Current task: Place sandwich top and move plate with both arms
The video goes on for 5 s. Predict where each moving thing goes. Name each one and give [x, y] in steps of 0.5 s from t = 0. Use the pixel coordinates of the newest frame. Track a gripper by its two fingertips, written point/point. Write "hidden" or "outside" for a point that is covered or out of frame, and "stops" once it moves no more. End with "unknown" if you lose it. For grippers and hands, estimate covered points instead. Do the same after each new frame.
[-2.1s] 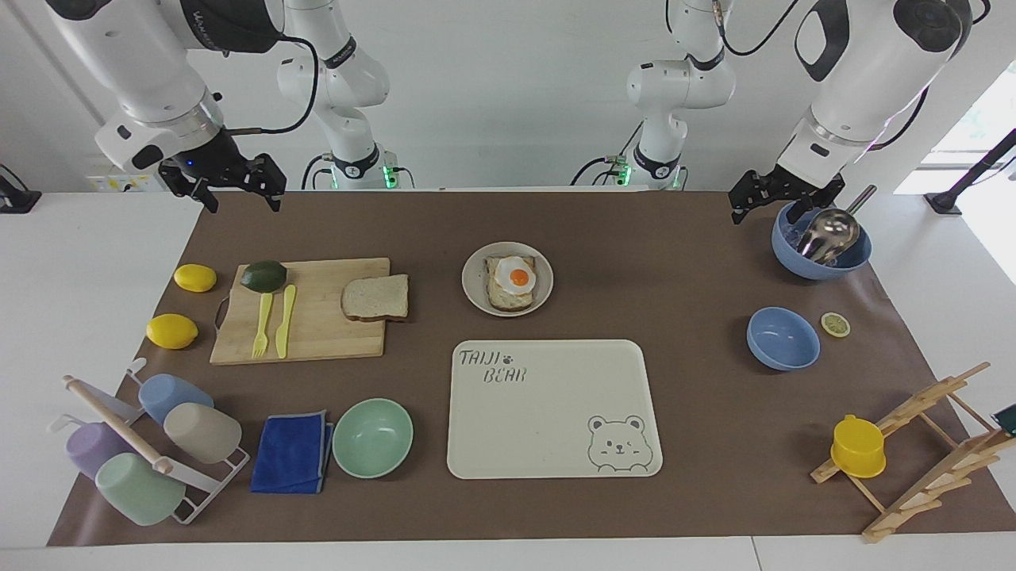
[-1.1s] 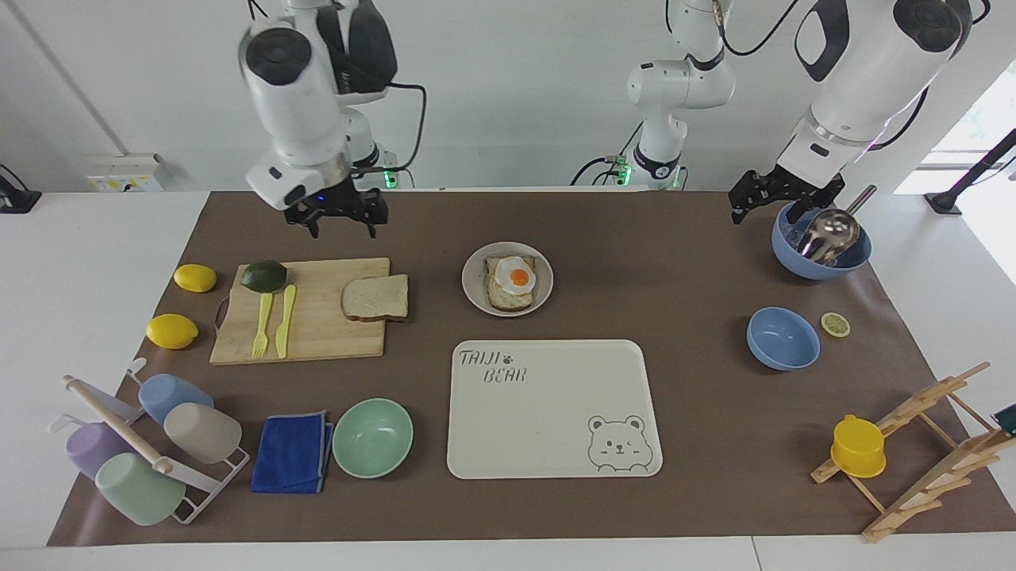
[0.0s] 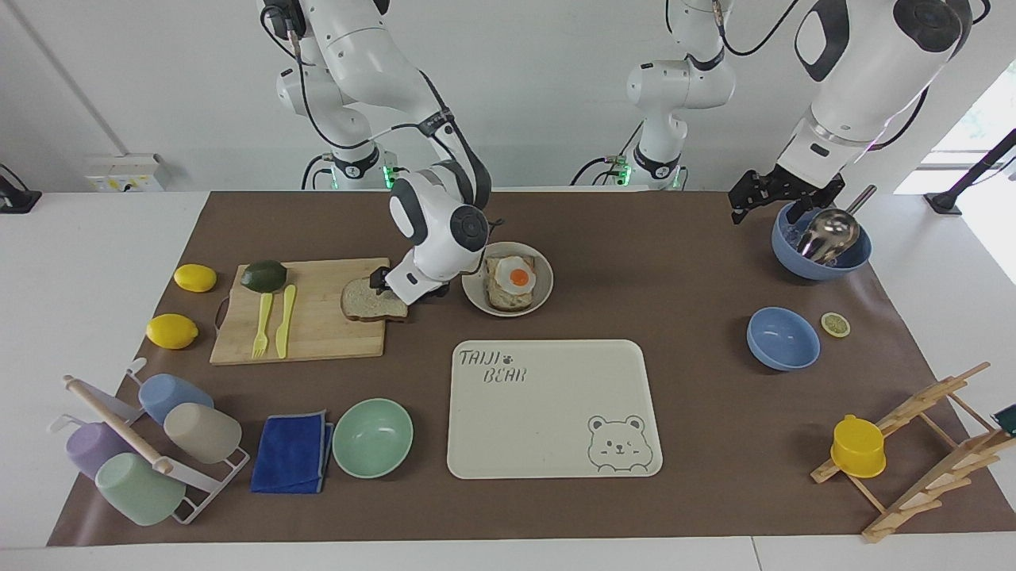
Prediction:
plain bread slice: [375, 297] [374, 297] [370, 300] [370, 300] [478, 273] [504, 275] stops
robot's left gripper: [740, 219]/[790, 218] [740, 219]/[790, 218] [740, 219]/[790, 218] [740, 219]/[790, 218] [740, 219]/[790, 218] [740, 219]/[790, 218] [740, 219]/[790, 218] [739, 219]/[790, 217] [738, 212]/[789, 211] [742, 207]/[793, 206] [662, 240]/[709, 240]
robot's right gripper: [380, 292]/[419, 297] [375, 289]/[411, 293] [381, 288]/[401, 290] [411, 278]/[416, 278] [496, 248]/[499, 248] [518, 256]/[522, 256] [521, 255]/[542, 256] [406, 262]/[454, 267] [277, 209]/[330, 220] [232, 195]/[289, 201] [230, 203]/[287, 205]

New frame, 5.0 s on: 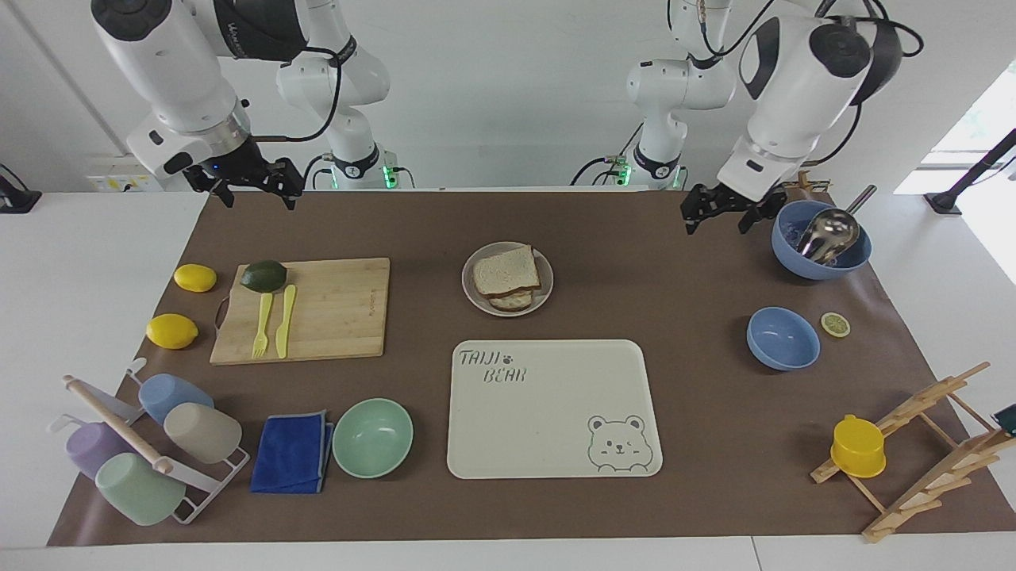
plain bread slice: [506, 273] [506, 273] [506, 273] [506, 273] [506, 273] [506, 273] [518, 280] [538, 306] [563, 384] [556, 394] [551, 398]
round beige plate: [508, 279] [508, 279] [508, 279] [508, 279] [508, 279] [508, 279] [520, 286] [541, 312] [567, 389] [561, 398] [559, 398]
bread slice with fried egg: [511, 282] [511, 282] [511, 282] [511, 282] [511, 282] [511, 282] [523, 290] [544, 318] [571, 396] [564, 404] [560, 404]
robot's left gripper: [662, 240]/[709, 240] [599, 268]/[641, 271] [556, 275]/[593, 277] [550, 280]/[575, 280] [545, 277]/[565, 277] [548, 274]/[554, 275] [558, 277]/[560, 277] [607, 304]/[609, 304] [618, 380]/[620, 380] [608, 383]/[612, 382] [638, 382]/[671, 378]
robot's right gripper: [230, 203]/[287, 205] [220, 203]/[278, 205] [215, 202]/[272, 204] [205, 198]/[262, 200] stops

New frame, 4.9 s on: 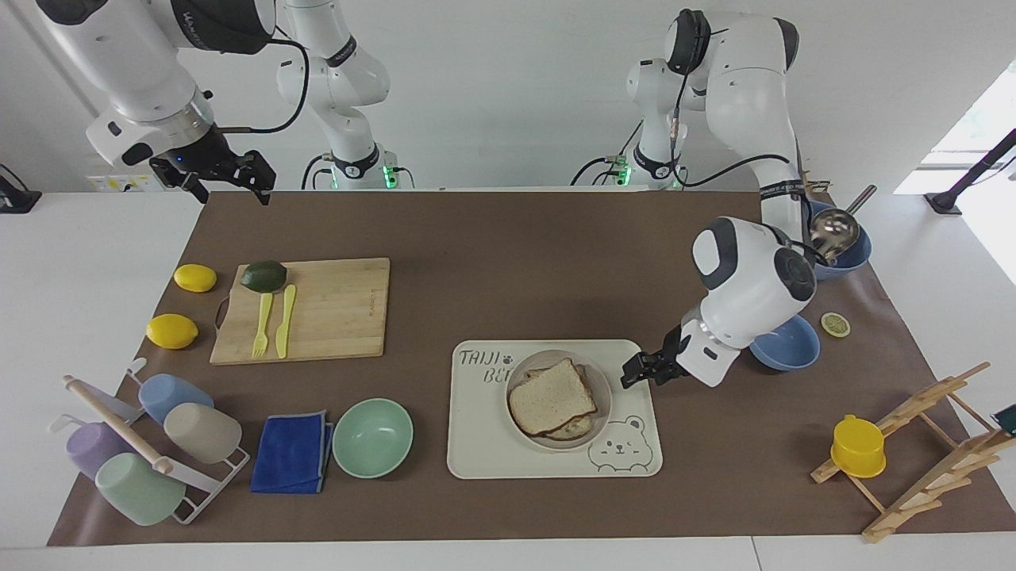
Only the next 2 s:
robot's left gripper: [628, 383]/[657, 380] [732, 330]/[775, 324] [769, 222]/[817, 215] [740, 214]/[788, 210] [759, 204]/[808, 199]

